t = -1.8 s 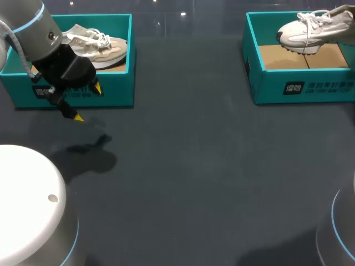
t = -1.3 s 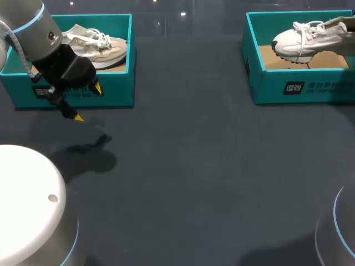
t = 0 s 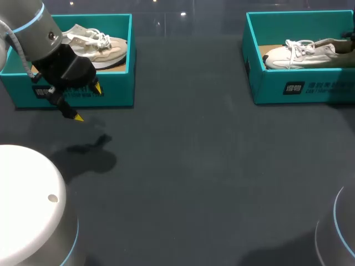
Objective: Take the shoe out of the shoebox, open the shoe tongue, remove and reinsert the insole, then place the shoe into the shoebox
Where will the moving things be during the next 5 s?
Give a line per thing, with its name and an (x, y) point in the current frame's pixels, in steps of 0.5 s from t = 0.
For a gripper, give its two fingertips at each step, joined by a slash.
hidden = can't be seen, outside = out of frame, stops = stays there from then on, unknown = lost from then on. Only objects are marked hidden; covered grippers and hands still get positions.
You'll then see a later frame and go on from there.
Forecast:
white and beige sneaker: (310, 57) (308, 65) (307, 68) stops
robot's left gripper: (96, 95)/(81, 120) (96, 95)/(81, 120) (96, 95)/(81, 120) (96, 95)/(81, 120) (96, 95)/(81, 120) (96, 95)/(81, 120) (96, 95)/(81, 120) (96, 95)/(81, 120) (90, 77)/(73, 102) (62, 49)/(36, 67) (54, 40)/(28, 55)
robot's right gripper: outside (353, 68)/outside (348, 74)/(353, 74) (344, 76)/(349, 76) (342, 75)/(353, 75) (337, 70)/outside (335, 56)/outside (333, 54)/outside (332, 59)/outside stops

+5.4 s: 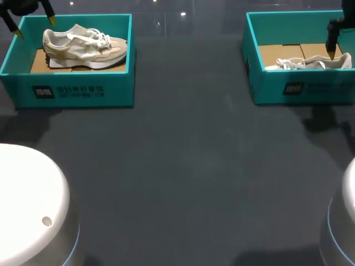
white and beige sneaker: (84, 48) (84, 48) (84, 48) (84, 48) (84, 48) (84, 48) (84, 48) (84, 48) (83, 45) (78, 38) (73, 25)
robot's left gripper: (50, 24)/(23, 35) (45, 18)/(17, 24) (47, 15)/(21, 19) (50, 27)/(25, 29) (54, 37)/(31, 37) (59, 46)/(37, 46) (60, 51)/(41, 52) (57, 50)/(41, 51) (52, 48)/(45, 49) (43, 41)/(37, 41) (36, 26)/(30, 27)

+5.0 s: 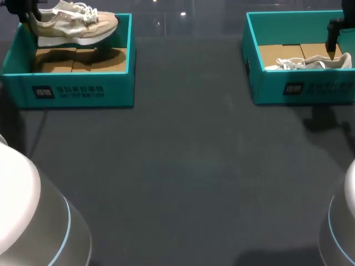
white and beige sneaker: (73, 25) (63, 1) (66, 0) (78, 8) (89, 25) (110, 54) (137, 91) (161, 124) (176, 140) (190, 155) (194, 156)
robot's left gripper: (36, 26)/(30, 27) (26, 1)/(20, 1) outside (34, 11)/(27, 11) (37, 31)/(31, 31) (57, 63)/(50, 63) (68, 81)/(61, 81) (106, 120)/(99, 119) (118, 125)/(111, 124) (133, 151)/(127, 150) (139, 152)/(133, 151)

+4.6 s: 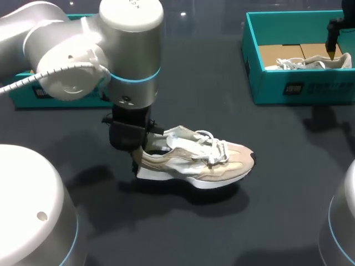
white and beige sneaker: (192, 158) (194, 155) (197, 166) stops
robot's left gripper: (135, 152)/(129, 151) (138, 154)/(132, 153) (144, 163)/(138, 162) (147, 163)/(142, 162) (147, 161)/(142, 160) (160, 158)/(137, 154) (157, 147)/(123, 151) (140, 139)/(109, 154) (121, 139)/(97, 164) (114, 136)/(98, 166) (101, 142)/(92, 172)

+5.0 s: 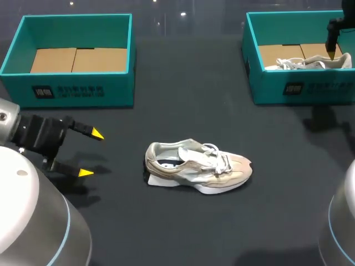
robot's left gripper: (101, 142)/(92, 172) (101, 146)/(94, 175) (108, 147)/(99, 172) (109, 149)/(100, 175) (113, 151)/(106, 176) (123, 151)/(117, 175) (134, 152)/(129, 175) (142, 152)/(138, 175) (150, 154)/(146, 176) (154, 154)/(150, 177) (158, 154)/(154, 177)

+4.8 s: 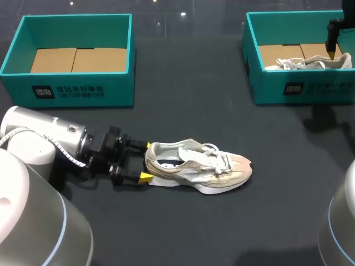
robot's left gripper: (157, 155)/(153, 177) (161, 155)/(156, 178) (165, 156)/(161, 179) (168, 156)/(164, 180) stops
robot's right gripper: (332, 59)/outside (332, 59)/outside (332, 59)/outside (332, 59)/outside (332, 59)/outside (332, 59)/outside (329, 59)/outside (287, 81)/(322, 81) (282, 84)/(318, 84) (225, 115)/(259, 117) (218, 116)/(252, 119)

